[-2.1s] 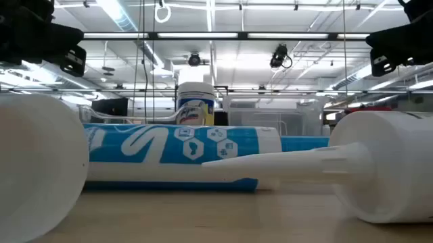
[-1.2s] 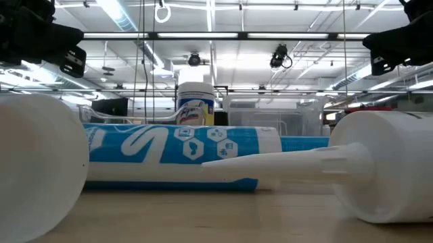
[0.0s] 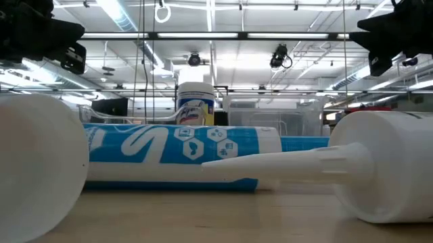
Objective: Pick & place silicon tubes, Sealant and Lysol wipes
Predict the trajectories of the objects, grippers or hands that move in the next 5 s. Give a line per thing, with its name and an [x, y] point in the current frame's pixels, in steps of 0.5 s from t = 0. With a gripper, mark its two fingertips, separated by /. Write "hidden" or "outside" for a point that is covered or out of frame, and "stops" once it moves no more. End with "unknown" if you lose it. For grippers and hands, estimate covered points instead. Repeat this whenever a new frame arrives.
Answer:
orange and white sealant tube: [379, 166] [379, 166] [379, 166] [379, 166] [376, 164] [370, 165] [350, 151] [330, 123] [267, 74] [217, 41] [199, 32]
blue and white silicone tube: [159, 158] [159, 158] [159, 158] [159, 158] [159, 158] [157, 158] [147, 157] [140, 156] stops
robot's left gripper: [82, 32]/[80, 31] [82, 30]/[80, 28] [82, 29]/[80, 28] [82, 29]/[80, 27] [85, 30]/[83, 29] [85, 31]/[83, 29] [89, 34]/[86, 31] [96, 40]/[81, 24] [98, 26]/[82, 8] [101, 19]/[87, 3] [105, 8]/outside
robot's right gripper: [358, 25]/[349, 36] outside/[334, 19] outside/[350, 32] outside outside outside outside outside/[423, 148] [304, 90]/[298, 99] [215, 56]/[221, 69] [194, 40]/[200, 54]

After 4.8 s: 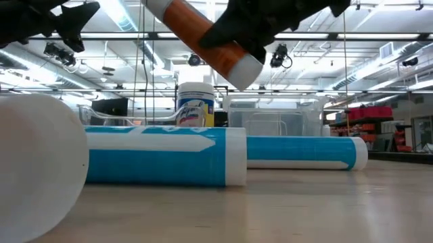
orange and white sealant tube: [199, 34] [199, 30] [198, 29] [198, 27] [198, 26] [173, 36] [137, 38] [134, 72] [151, 92] [164, 104] [168, 105]
robot's left gripper: [99, 5]/outside outside outside outside outside outside outside [141, 16]/[143, 14] [159, 47]/[161, 45] [170, 65]/[172, 63] [173, 66]/[176, 64]
robot's right gripper: [198, 44]/[205, 58] [193, 38]/[198, 51] [191, 35]/[197, 49] [191, 35]/[196, 48] [190, 34]/[196, 47] [187, 29]/[195, 46] [188, 33]/[196, 49] [188, 28]/[195, 45] [187, 21]/[194, 40] stops

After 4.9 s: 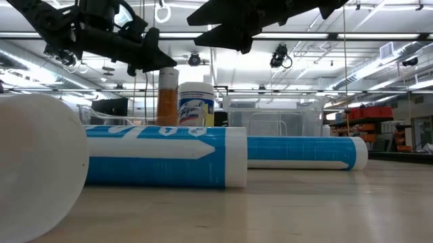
orange and white sealant tube: hidden hidden hidden hidden hidden hidden hidden hidden hidden [256, 122] [227, 76]
robot's left gripper: [174, 66]/[176, 64] [174, 66]/[178, 61] [160, 44]/[166, 38] [146, 4]/outside outside outside outside outside outside stops
robot's right gripper: [188, 23]/[194, 42] [188, 23]/[194, 42] [188, 23]/[195, 43] [226, 49]/[226, 61] [280, 97]/[273, 99] [304, 124]/[295, 121] [305, 146]/[297, 141] [312, 161]/[304, 156] [308, 158]/[302, 156] [288, 136]/[282, 136] [257, 88]/[252, 92]

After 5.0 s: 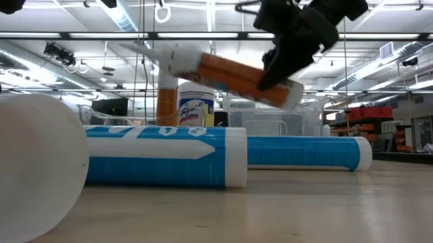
orange and white sealant tube: [227, 76] [224, 27] [226, 11] [226, 7] [224, 7] [221, 7] [221, 8] [201, 20] hidden hidden hidden
blue and white silicone tube: [294, 153] [295, 153] [296, 153] [296, 153] [296, 153] [296, 153] [296, 153] [296, 153] [296, 153] [298, 154] [313, 155]
robot's left gripper: outside outside outside outside outside outside outside outside outside outside [139, 52]/[133, 38]
robot's right gripper: [257, 88]/[252, 92] [245, 42]/[242, 48] [234, 20]/[233, 27] [227, 12]/[227, 20] [227, 12]/[227, 21] [221, 13]/[222, 22] [220, 12]/[221, 21] [220, 13]/[223, 25] [226, 25]/[227, 35] [230, 34]/[231, 42] [235, 41]/[235, 48]

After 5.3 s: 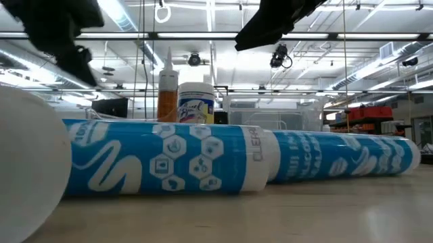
orange and white sealant tube: hidden hidden hidden hidden hidden [122, 103] [134, 48] [135, 2] [147, 0] [152, 0] [160, 1]
blue and white silicone tube: [142, 158] [142, 161] [150, 164] stops
blue and white silicone tube: [329, 156] [359, 157] [375, 159] [381, 162] [394, 166] [409, 170] [426, 172] hidden hidden hidden hidden
robot's left gripper: [96, 85]/[86, 73] [66, 122]/[55, 127] [64, 144]/[52, 154] [63, 162]/[53, 167] [69, 157]/[59, 158] [104, 126]/[95, 123] [149, 59]/[142, 47] outside outside outside outside
robot's right gripper: [236, 42]/[236, 49] [238, 45]/[237, 51] [237, 45]/[237, 51] [237, 45]/[237, 51] [238, 45]/[237, 51] [233, 37]/[234, 44] outside outside outside outside outside

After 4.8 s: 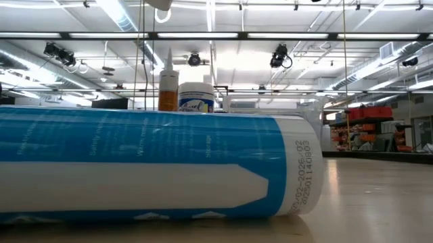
orange and white sealant tube: [159, 0] [161, 2] [176, 7] [186, 14] [185, 20] [181, 24] [182, 25] [184, 25] [178, 31] [173, 43] [170, 64]
robot's left gripper: outside outside outside outside outside outside outside outside outside outside [180, 7]/[181, 4]
robot's right gripper: outside outside outside outside outside/[176, 5] outside/[174, 10] [172, 3]/[176, 14] [172, 3]/[177, 16] outside/[179, 15] outside/[192, 5] outside

